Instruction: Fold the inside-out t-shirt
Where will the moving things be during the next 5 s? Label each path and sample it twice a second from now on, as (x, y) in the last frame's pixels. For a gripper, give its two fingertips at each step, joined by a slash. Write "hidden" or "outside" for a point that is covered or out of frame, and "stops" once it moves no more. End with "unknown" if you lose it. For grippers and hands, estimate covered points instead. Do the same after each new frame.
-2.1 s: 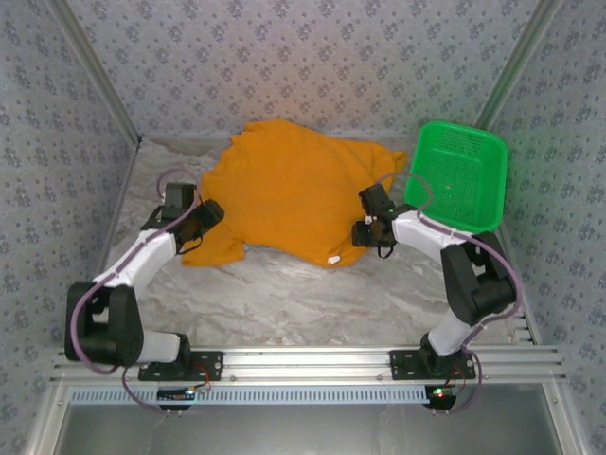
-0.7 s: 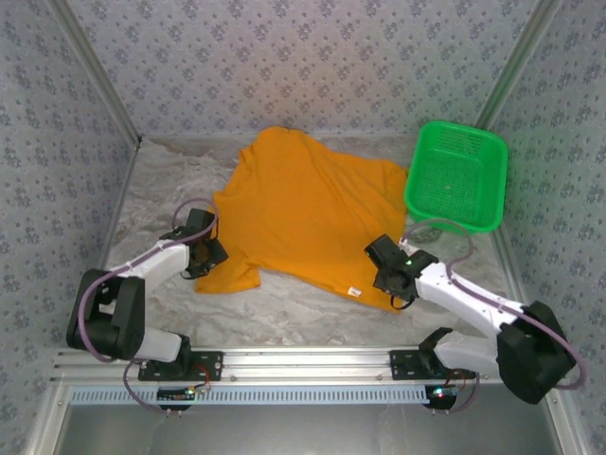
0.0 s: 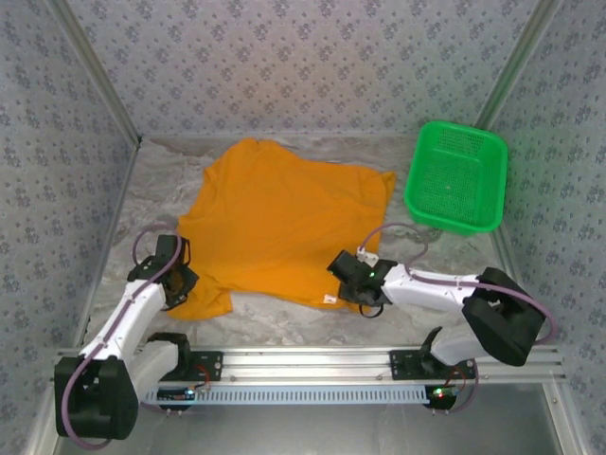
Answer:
orange t-shirt: (278, 228) (277, 230) (275, 229) (268, 239) (268, 239) (268, 239) (269, 239) (272, 239) stops
robot's left gripper: (180, 290)/(185, 285) (193, 253)/(199, 247) (205, 223)/(209, 219) (233, 187)/(240, 183) (256, 180)/(272, 178) (316, 260)/(328, 276) (344, 285)/(351, 302) (361, 282)/(361, 282) (360, 275)/(360, 276) (346, 258)/(346, 258) (330, 251)/(330, 251)
robot's right gripper: (348, 289)/(363, 293) (355, 248)/(372, 250) (349, 239)/(353, 239) (287, 287)/(300, 284) (360, 276)/(378, 281) (375, 274)/(382, 278) (392, 273)/(393, 273) (396, 271)/(397, 271) (388, 266)/(400, 272) (348, 293)/(357, 289) (333, 290)/(343, 283)

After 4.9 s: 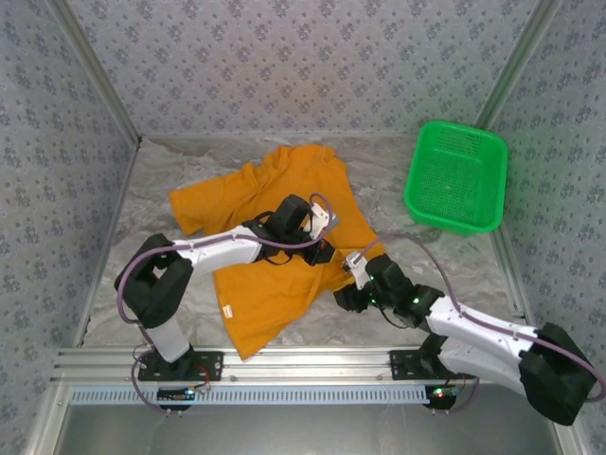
robot's left gripper: (334, 254)/(334, 254) (298, 240)/(309, 243) (299, 277)/(315, 282) (310, 255)/(310, 255) (314, 262)/(329, 268) (306, 269)/(320, 275) (312, 275)/(313, 276) (317, 246)/(317, 246) (303, 265)/(308, 266) (297, 274)/(298, 275) (301, 271)/(301, 271)
robot's right gripper: (334, 292)/(344, 285) (320, 252)/(326, 249) (336, 248)/(345, 244) (334, 271)/(342, 265) (326, 279)/(335, 270) (331, 281)/(341, 272) (334, 281)/(343, 272) (321, 292)/(331, 280) (344, 271)/(350, 270) (370, 263)/(375, 263) (321, 300)/(335, 296)

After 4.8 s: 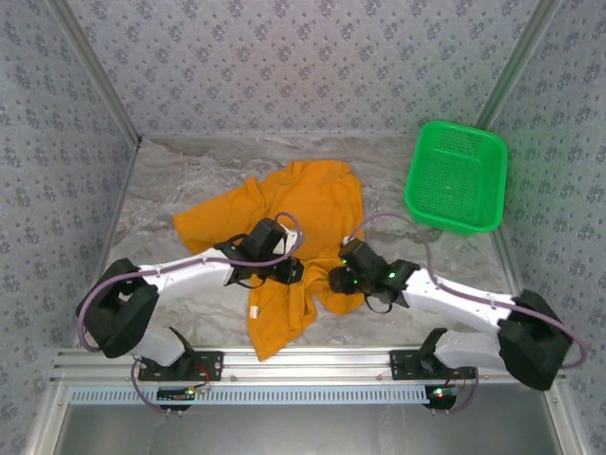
orange t-shirt: (286, 243) (287, 243) (289, 243) (291, 242) (293, 242) (295, 243) (298, 245) (300, 247) (297, 246) (295, 235) (301, 243)
robot's left gripper: (301, 273)/(302, 273) (299, 269)/(299, 269) (294, 260)/(294, 260) (296, 243)/(296, 243) (301, 237)/(301, 237) (282, 224)/(282, 224) (273, 219)/(273, 219) (274, 221)/(274, 221) (269, 221)/(269, 221) (216, 212)/(217, 211) (234, 243)/(245, 239)
robot's right gripper: (334, 279)/(347, 277) (332, 295)/(333, 295) (385, 293)/(386, 293) (350, 275)/(360, 272) (310, 269)/(322, 264) (322, 289)/(322, 289) (341, 316)/(350, 312) (298, 268)/(310, 262) (309, 273)/(309, 272) (355, 213)/(355, 213) (346, 264)/(359, 260)

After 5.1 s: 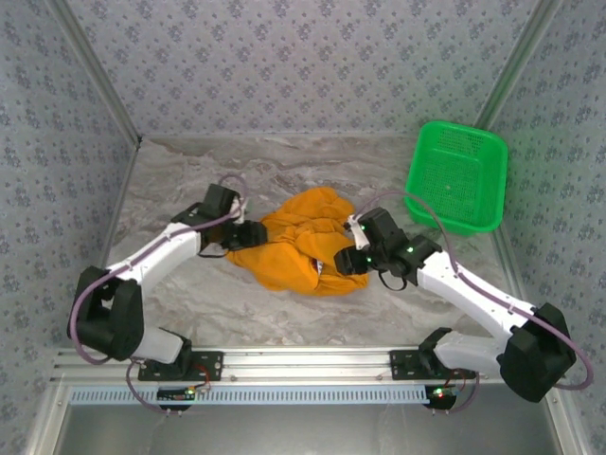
robot's left gripper: (252, 242)/(265, 239) (288, 277)/(300, 276) (232, 227)/(232, 227) (241, 256)/(254, 251) (260, 251)/(272, 248) (258, 225)/(274, 217) (280, 253)/(280, 253) (239, 269)/(249, 264) (262, 243)/(278, 241) (283, 239)/(283, 239) (269, 253)/(281, 254)
robot's right gripper: (338, 262)/(352, 258) (330, 278)/(337, 275) (376, 226)/(377, 226) (356, 251)/(372, 248) (321, 257)/(324, 255) (317, 229)/(317, 229) (323, 240)/(323, 240) (361, 261)/(370, 262) (321, 250)/(335, 244) (329, 242)/(329, 242) (334, 268)/(346, 264)

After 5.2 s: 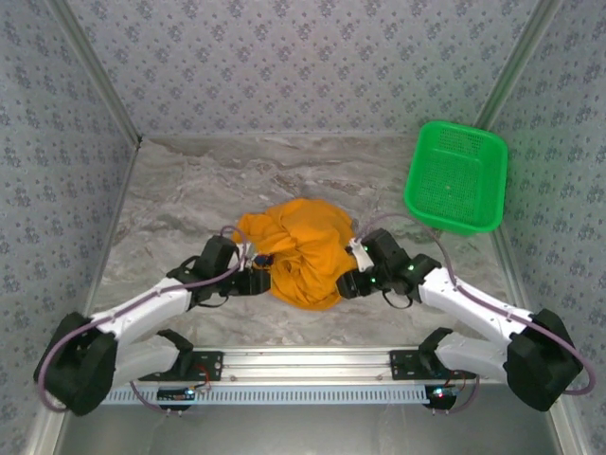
orange t-shirt: (302, 249) (302, 249) (304, 247) (315, 239) (315, 238) (307, 228) (299, 222) (297, 223) (298, 221) (299, 224) (296, 227)
robot's left gripper: (257, 284)/(270, 283) (274, 277)/(287, 275) (295, 267)/(295, 267) (286, 269)/(298, 270) (300, 263)/(314, 265) (278, 244)/(292, 243) (278, 226)/(290, 229) (283, 254)/(297, 258) (282, 244)/(282, 245) (277, 267)/(280, 268) (271, 266)/(288, 268)
robot's right gripper: (339, 287)/(353, 281) (308, 288)/(323, 280) (329, 253)/(330, 253) (343, 257)/(356, 256) (338, 274)/(353, 266) (342, 237)/(343, 237) (337, 234)/(337, 234) (333, 238)/(334, 238) (339, 240)/(340, 240) (344, 257)/(349, 256) (337, 265)/(351, 261)

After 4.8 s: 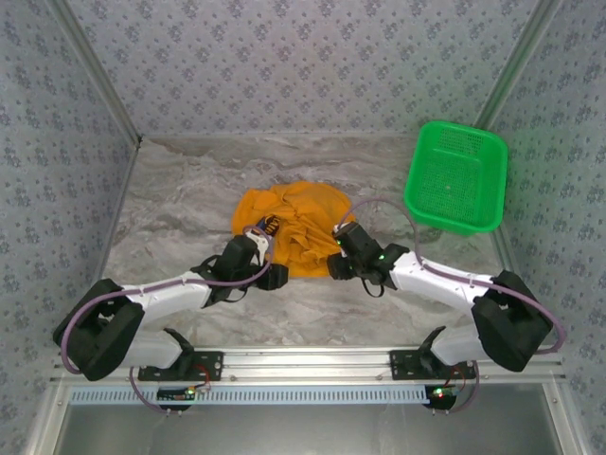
orange t-shirt: (296, 228) (296, 226) (295, 225) (295, 224) (295, 223) (296, 222) (296, 221) (295, 217) (287, 127) (305, 213) (316, 226)
robot's left gripper: (272, 270)/(287, 273) (274, 254)/(292, 256) (267, 253)/(283, 255) (273, 245)/(290, 250) (275, 237)/(292, 245) (274, 247)/(288, 253) (276, 238)/(277, 238) (258, 201)/(258, 201) (246, 93)/(246, 93) (265, 207)/(265, 207) (286, 220)/(301, 223)
robot's right gripper: (334, 264)/(347, 260) (339, 260)/(345, 259) (340, 254)/(341, 254) (336, 252)/(337, 252) (335, 252)/(335, 252) (333, 252)/(333, 252) (334, 252)/(335, 252) (342, 188)/(343, 188) (336, 103)/(337, 102) (343, 192)/(344, 192) (329, 174)/(330, 174)

